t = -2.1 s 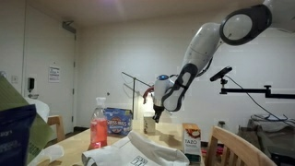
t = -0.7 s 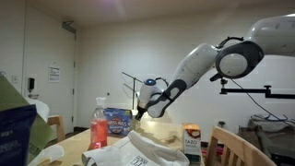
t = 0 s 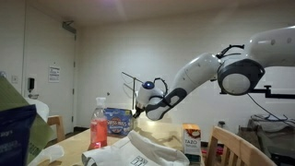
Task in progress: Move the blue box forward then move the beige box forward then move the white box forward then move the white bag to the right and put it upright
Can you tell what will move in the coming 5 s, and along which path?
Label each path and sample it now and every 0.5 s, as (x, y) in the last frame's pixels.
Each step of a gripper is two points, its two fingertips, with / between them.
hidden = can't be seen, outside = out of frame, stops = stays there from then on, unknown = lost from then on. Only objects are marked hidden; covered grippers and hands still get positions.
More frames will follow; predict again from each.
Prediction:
gripper: (137, 116)/(137, 117) (135, 119)/(135, 120) (138, 115)/(138, 115) (142, 119)/(142, 119) (145, 118)/(145, 118) (146, 118)/(146, 118) (149, 121)/(149, 121) (155, 119)/(155, 119) (161, 122)/(161, 122) (166, 122)/(166, 122) (162, 108)/(162, 109)

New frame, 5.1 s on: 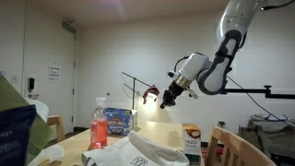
gripper: (161, 107)/(161, 107) (160, 105)/(160, 106) (161, 105)/(161, 105) (157, 104)/(160, 110) (154, 106)/(160, 116) (155, 100)/(158, 108) (157, 92)/(157, 99) (153, 110)/(156, 119) (156, 114)/(160, 123) (165, 120)/(172, 129) (171, 124)/(179, 133)

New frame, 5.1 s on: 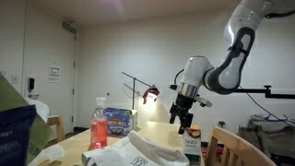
white Tazo box: (192, 143) (193, 143) (193, 143) (193, 143) (193, 143) (193, 143) (193, 143) (190, 143) (186, 141) (180, 137) (179, 135)
gripper: (171, 123)/(179, 133) (173, 120)/(182, 130) (173, 116)/(183, 127) (174, 111)/(184, 120) (183, 103)/(186, 106) (192, 114)/(193, 114) (195, 125)/(196, 125) (194, 125)/(194, 125) (186, 123)/(187, 123) (179, 119)/(179, 120) (176, 119)/(176, 119)

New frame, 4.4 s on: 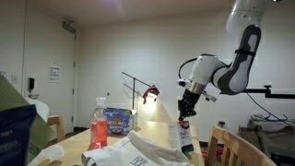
gripper: (180, 120)/(180, 120) (176, 119)/(176, 119) (178, 119)/(178, 119) (182, 121)/(182, 121) (188, 118)/(188, 118) (195, 115)/(195, 115) (197, 134)/(197, 134) (189, 145)/(190, 145) (179, 138)/(179, 138) (181, 137)/(182, 137) (180, 134)/(180, 134)

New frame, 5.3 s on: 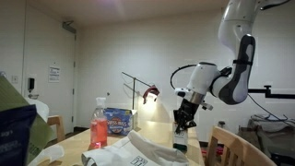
white Tazo box: (180, 135) (181, 135) (181, 135) (181, 135) (181, 135) (180, 135) (175, 133) (169, 131) (167, 130) (162, 128) (161, 128)
gripper: (177, 132)/(177, 132) (178, 132)/(178, 132) (179, 134)/(179, 134) (185, 136)/(185, 136) (198, 135)/(198, 135) (196, 132)/(196, 132) (180, 125)/(180, 125) (170, 123)/(170, 123) (169, 127)/(169, 127) (164, 121)/(164, 122) (164, 129)/(164, 129)

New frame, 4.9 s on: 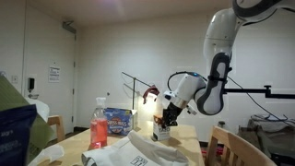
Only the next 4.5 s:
white Tazo box: (161, 128) (160, 128) (155, 127) (149, 126) (139, 125) (138, 125) (136, 124) (134, 124) (130, 124) (128, 124)
blue Swiss Miss box: (118, 121) (118, 121) (118, 121) (118, 121) (118, 121) (118, 121) (116, 121) (114, 121) (111, 121) (108, 121)
gripper: (163, 126)/(163, 127) (167, 131)/(167, 131) (163, 128)/(163, 128) (157, 127)/(157, 127) (145, 118)/(145, 118) (146, 118)/(146, 118) (143, 117)/(143, 117) (141, 119)/(141, 119) (137, 117)/(137, 117) (134, 118)/(134, 118)

